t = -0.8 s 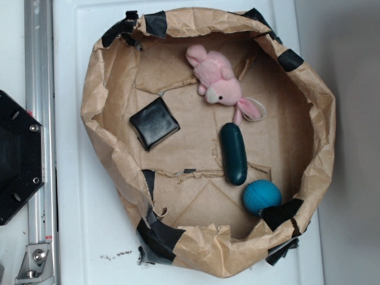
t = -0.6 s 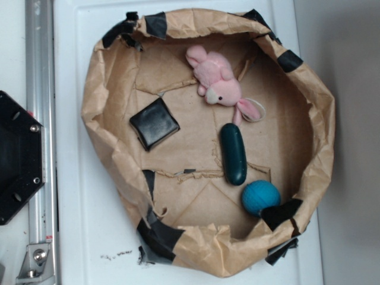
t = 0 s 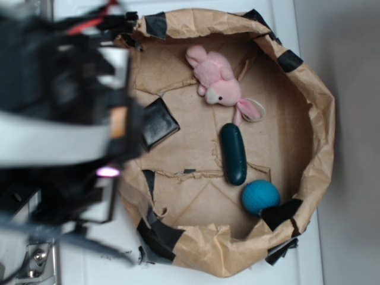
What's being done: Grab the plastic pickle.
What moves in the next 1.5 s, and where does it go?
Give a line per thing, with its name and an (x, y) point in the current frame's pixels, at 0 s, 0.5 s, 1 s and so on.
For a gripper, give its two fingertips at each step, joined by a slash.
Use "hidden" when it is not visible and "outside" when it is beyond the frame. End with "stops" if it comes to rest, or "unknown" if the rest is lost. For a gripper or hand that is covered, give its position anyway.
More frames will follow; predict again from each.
black robot gripper: (107, 199)/(123, 70) (185, 151)/(227, 99) (207, 158)/(252, 122) (221, 168)/(260, 136)

